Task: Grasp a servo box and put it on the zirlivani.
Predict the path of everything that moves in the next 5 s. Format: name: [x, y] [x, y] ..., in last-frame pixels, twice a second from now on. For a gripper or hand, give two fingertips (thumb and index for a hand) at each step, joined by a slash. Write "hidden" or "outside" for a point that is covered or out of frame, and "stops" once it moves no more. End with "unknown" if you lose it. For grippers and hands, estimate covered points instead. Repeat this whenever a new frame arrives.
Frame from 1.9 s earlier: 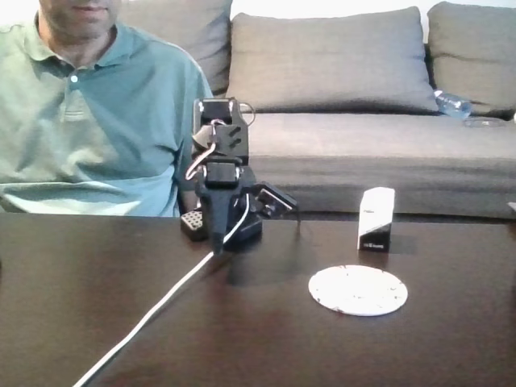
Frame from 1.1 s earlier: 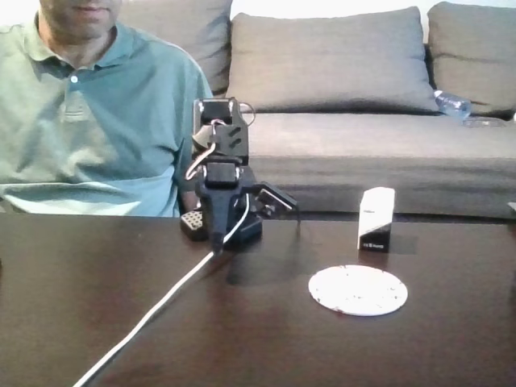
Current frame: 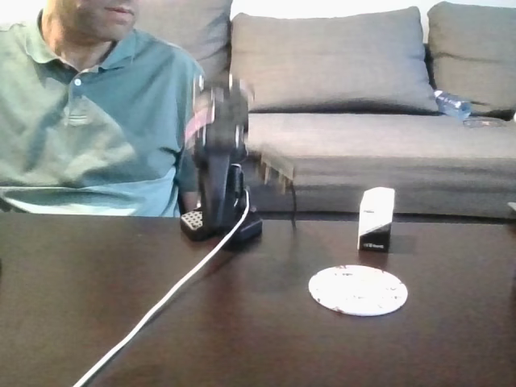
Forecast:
white and black servo box: [376, 219] [376, 219] [376, 219] [376, 218] [376, 214] [377, 210] [364, 202] [330, 188] [345, 219] [349, 256] [356, 259]
gripper: [216, 218]/[217, 218] [293, 128]/[303, 123] [327, 167]/[364, 161] [366, 187]/[402, 188] [354, 202]/[390, 205] [363, 231]/[391, 231] [375, 185]/[398, 184] [327, 201]/[353, 201] [342, 233]/[367, 233] [341, 267]/[365, 271] [344, 269]/[390, 276]

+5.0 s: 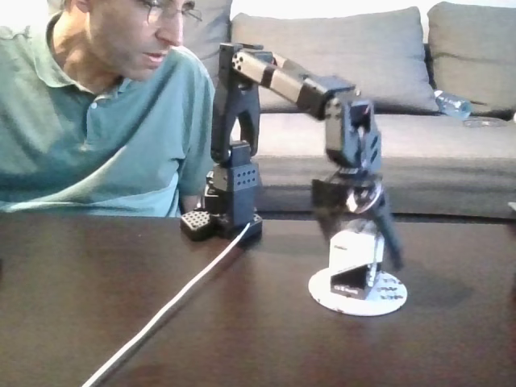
hand of person in blue jeans on the right: outside outside outside outside outside [173, 149]/[199, 139] [163, 146]/[195, 141] outside outside outside [374, 103]/[392, 120]
gripper: [344, 269]/[390, 276] [325, 196]/[375, 195] [234, 164]/[235, 163] [224, 252]/[224, 252] [219, 253]/[220, 253] stops

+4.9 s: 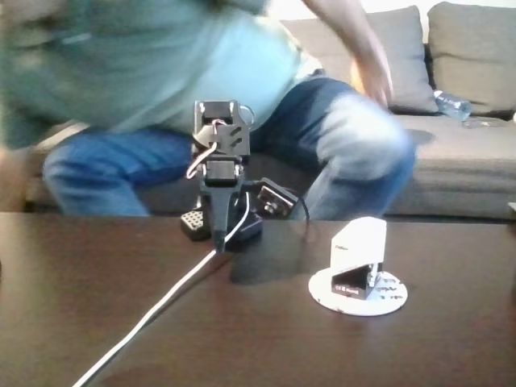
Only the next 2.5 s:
hand of person in blue jeans on the right: [360, 94]/[381, 110] [431, 140]/[433, 161] outside outside outside [476, 47]/[447, 65]
hand of person in blue jeans on the left: outside [84, 97]/[53, 109] [181, 86]/[149, 101] [339, 52]/[312, 64] [426, 35]/[410, 49] [468, 36]/[464, 58]

